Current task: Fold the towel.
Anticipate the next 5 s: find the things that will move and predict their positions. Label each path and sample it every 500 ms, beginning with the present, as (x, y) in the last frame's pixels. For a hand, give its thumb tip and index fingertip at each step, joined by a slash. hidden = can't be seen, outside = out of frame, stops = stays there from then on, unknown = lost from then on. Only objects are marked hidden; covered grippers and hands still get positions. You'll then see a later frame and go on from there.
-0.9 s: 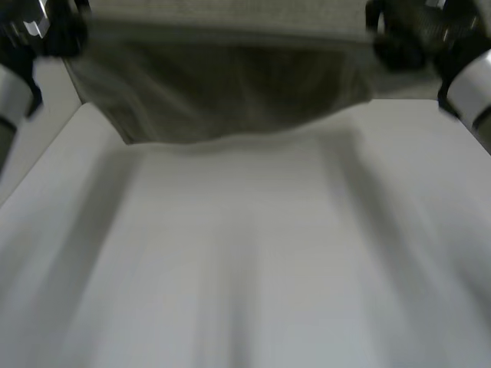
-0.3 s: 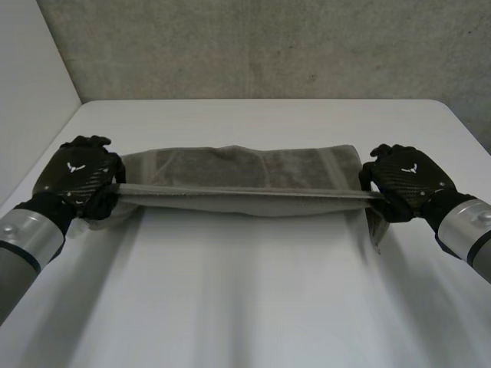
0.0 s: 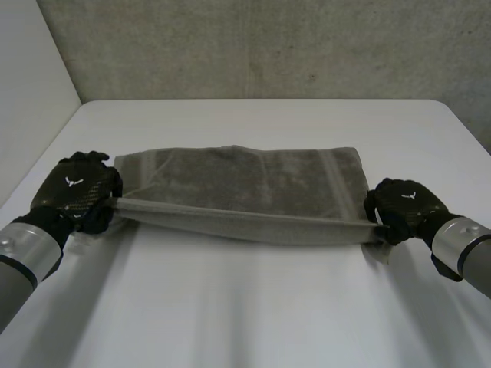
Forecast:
gray towel: (242, 195) (240, 192) (241, 198) (246, 200) (254, 206) (262, 214) (259, 216) (268, 221) (298, 225) (327, 230) (334, 233)
left robot hand: (108, 207)/(117, 196) (110, 221)/(117, 209) (115, 239)/(123, 228) (80, 204)/(88, 191) (82, 183)/(91, 170) (127, 188)/(136, 174) (134, 199)/(148, 168) (125, 214)/(147, 158) (123, 224)/(143, 165) (120, 235)/(139, 171) (137, 238)/(158, 172)
right robot hand: (380, 232)/(373, 220) (398, 205)/(391, 195) (402, 203)/(397, 192) (430, 163)/(423, 151) (433, 150)/(424, 138) (402, 171)/(391, 157) (391, 182)/(375, 150) (405, 183)/(384, 129) (425, 166)/(407, 127) (445, 149)/(431, 124) (442, 168)/(425, 142)

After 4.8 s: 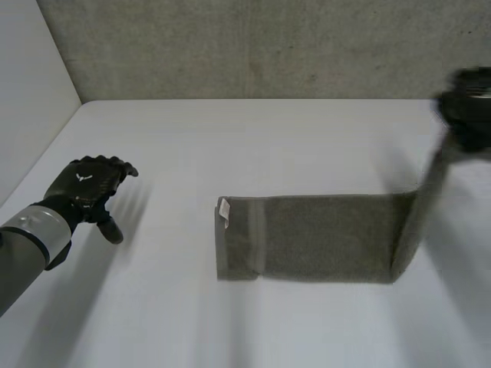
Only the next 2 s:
gray towel: (345, 232) (318, 235) (290, 237) (272, 235) (255, 234)
left robot hand: (118, 241)/(137, 175) (166, 234)/(190, 168) (214, 228)/(244, 160) (190, 223)/(214, 153) (166, 219)/(184, 145)
right robot hand: (456, 139)/(445, 123) (420, 212)/(396, 171) (383, 286)/(348, 220) (297, 286)/(268, 245) (211, 287)/(189, 271)

